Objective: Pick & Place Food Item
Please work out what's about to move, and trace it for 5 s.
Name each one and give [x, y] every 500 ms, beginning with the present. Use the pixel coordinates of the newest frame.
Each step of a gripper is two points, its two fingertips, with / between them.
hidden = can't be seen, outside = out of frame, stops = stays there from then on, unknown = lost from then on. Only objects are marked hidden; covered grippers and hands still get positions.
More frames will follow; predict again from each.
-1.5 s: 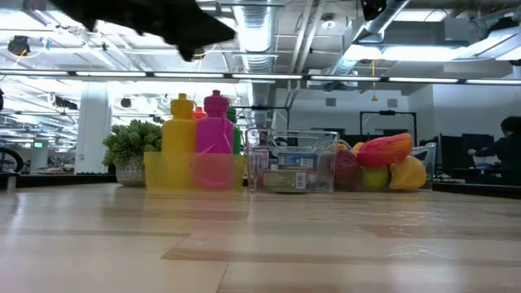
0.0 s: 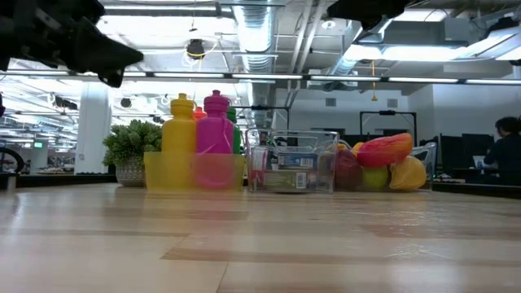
robot's left gripper: [143, 60]/[143, 60] [123, 36]/[123, 36] [111, 27]/[111, 26] [116, 40]/[116, 40] [118, 55]/[118, 54] [120, 65]/[120, 65] stops
robot's right gripper: [325, 4]/[325, 4] [322, 8]/[322, 8] outside outside outside [423, 7]/[422, 7] [409, 43]/[409, 43] [401, 74]/[401, 74] stops

